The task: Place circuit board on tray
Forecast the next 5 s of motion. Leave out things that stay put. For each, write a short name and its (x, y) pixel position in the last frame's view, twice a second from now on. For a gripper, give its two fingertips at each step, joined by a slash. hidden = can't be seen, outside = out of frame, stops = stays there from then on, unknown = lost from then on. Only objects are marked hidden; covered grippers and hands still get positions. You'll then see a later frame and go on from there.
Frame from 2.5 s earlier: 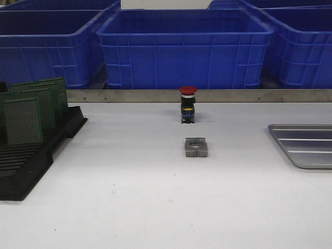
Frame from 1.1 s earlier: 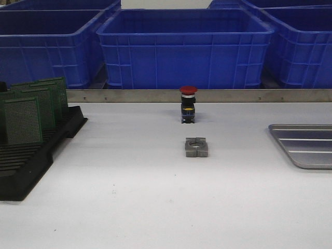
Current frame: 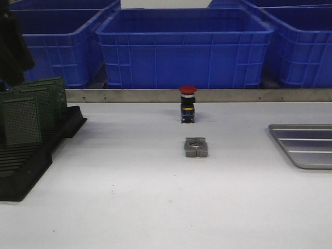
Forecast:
green circuit board: (23, 121) (23, 121) (27, 104) (57, 74) (125, 64) (166, 70) (176, 71) (179, 72) stops
robot's left gripper: (38, 77)/(30, 88) (40, 117)/(31, 130) (29, 126)/(29, 127) (69, 75)/(69, 75) (139, 67)/(139, 67) (188, 73)/(188, 73) (192, 73)/(192, 74) stops
robot's right gripper: outside outside outside outside outside outside outside outside outside (191, 99)/(226, 84) (177, 100)/(192, 92)

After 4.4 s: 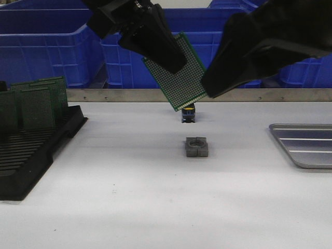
green circuit board: (179, 72) (179, 72) (178, 72) (208, 87) (312, 102) (311, 146) stops
green circuit board: (38, 109) (38, 109) (38, 109) (38, 109) (38, 109) (38, 109) (38, 109) (38, 109) (38, 109) (37, 108) (30, 108)
robot's left gripper: (192, 73)/(192, 74) (192, 73)/(192, 74) (192, 73)/(191, 75) (186, 48)/(184, 57) (171, 31)/(169, 39) (171, 31)/(169, 39) (142, 44)/(138, 55) (70, 64)/(61, 77) (51, 80)/(43, 93) (55, 104)/(47, 117) (49, 116)/(48, 118)
robot's right gripper: (212, 89)/(249, 78) (172, 102)/(197, 90) (183, 100)/(187, 97) (211, 114)/(212, 114) (318, 126)/(318, 126) (306, 127)/outside (311, 105)/outside stops

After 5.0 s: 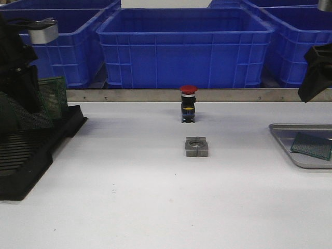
green circuit board: (30, 108) (35, 90) (106, 65) (167, 59) (179, 48) (177, 49) (177, 48) (222, 58) (301, 88) (320, 118) (307, 142)
robot's left gripper: (49, 116)/(48, 118) (56, 95)/(56, 95) (124, 67)/(124, 67) (183, 58)/(183, 59) (195, 46)/(195, 47) (195, 47)/(195, 47) (193, 50)/(192, 52) (173, 14)/(173, 22) (169, 14)/(169, 21) stops
robot's right gripper: (311, 102)/outside (313, 89)/outside (259, 56)/(290, 49) (196, 67)/(220, 48) (188, 80)/(213, 61) (178, 87)/(191, 76) (184, 83)/(185, 83) (211, 90)/(211, 90) (315, 116)/(315, 116) outside (325, 135)/outside

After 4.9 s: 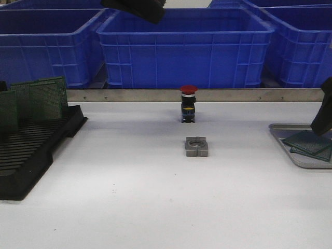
robot's left gripper: (169, 14)/(169, 21) (155, 18)/(155, 19) outside outside outside outside outside outside outside outside outside
robot's right gripper: (324, 138)/outside outside outside outside outside outside outside outside outside stops

